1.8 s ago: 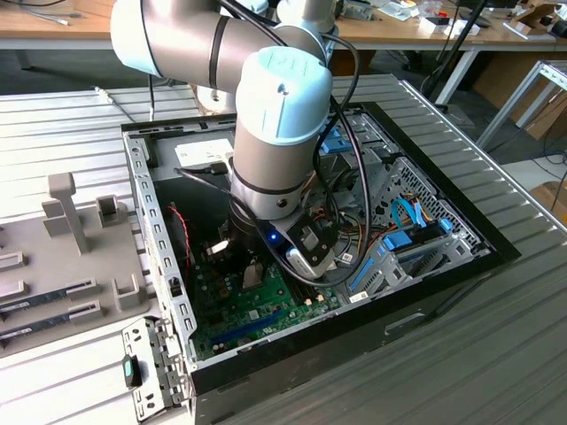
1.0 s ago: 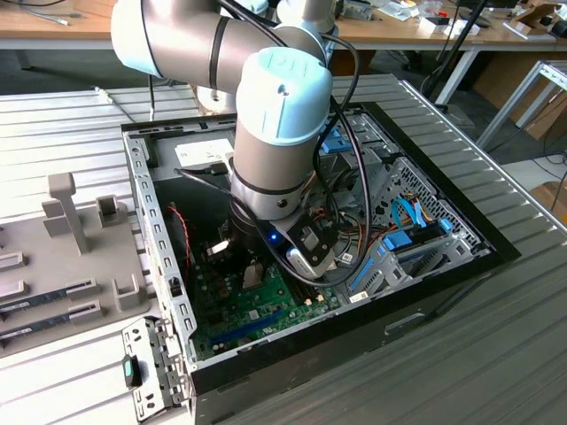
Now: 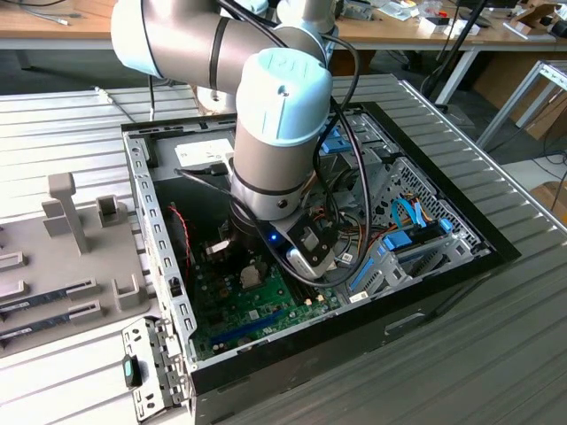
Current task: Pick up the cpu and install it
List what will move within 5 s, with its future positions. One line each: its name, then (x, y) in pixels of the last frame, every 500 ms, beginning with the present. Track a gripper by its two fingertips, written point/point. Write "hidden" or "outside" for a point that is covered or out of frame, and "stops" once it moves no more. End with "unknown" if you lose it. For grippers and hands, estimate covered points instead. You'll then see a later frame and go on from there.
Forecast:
gripper: (262, 275)/(238, 282) (264, 273)/(237, 281) (264, 270)/(237, 278) (267, 269)/(258, 272) (271, 266)/(271, 266) (275, 263)/(275, 263) (275, 263)/(275, 263) (276, 258)/(276, 258) (277, 255)/(276, 255) (273, 244)/(273, 244) (271, 229)/(270, 229)

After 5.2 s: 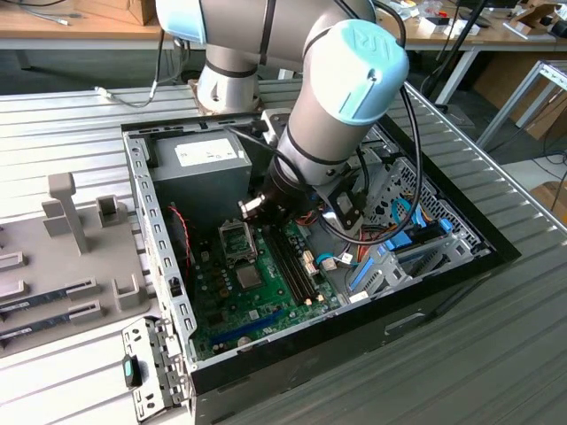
gripper: (269, 229)/(269, 229) (268, 228)/(268, 228) (268, 226)/(268, 226) (266, 228)/(266, 228) (264, 230)/(264, 230) (263, 230)/(262, 230) (261, 231)/(261, 232) (265, 230)/(265, 230) (264, 224)/(264, 224) (261, 218)/(261, 218) (259, 218)/(259, 218)

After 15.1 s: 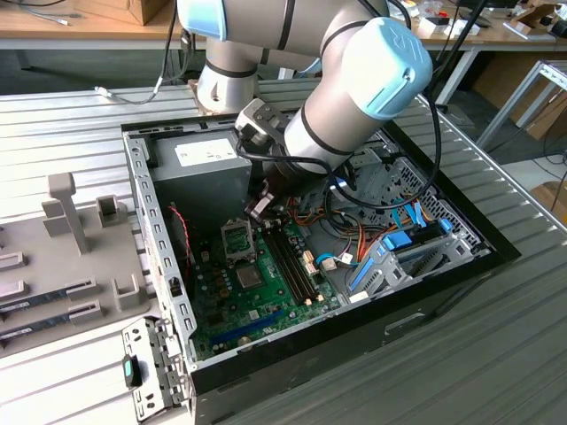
gripper: (252, 213)/(252, 214) (253, 214)/(253, 215) (254, 215)/(254, 215) (256, 216)/(255, 217) (257, 219)/(257, 219) (258, 221)/(258, 221) (259, 223)/(259, 223) (260, 224)/(260, 224) (260, 226)/(260, 226) stops

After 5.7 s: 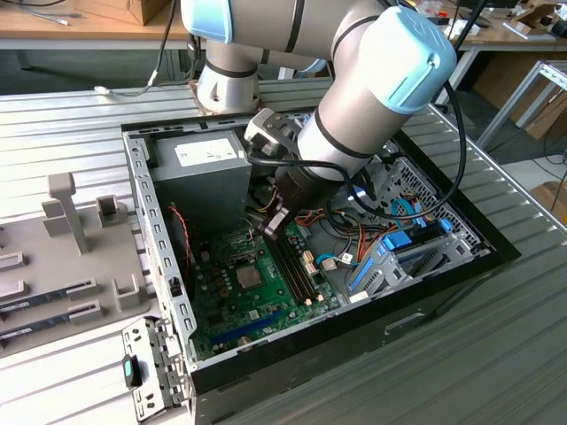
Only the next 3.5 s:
metal CPU socket load plate: (243, 250) (243, 250) (243, 253) (247, 272) stops
gripper: (264, 233)/(264, 233) (264, 233)/(264, 233) (265, 235)/(265, 235) (265, 235)/(265, 235) (269, 234)/(269, 234) (270, 226)/(270, 226) (265, 219)/(265, 219) (258, 221)/(258, 221)

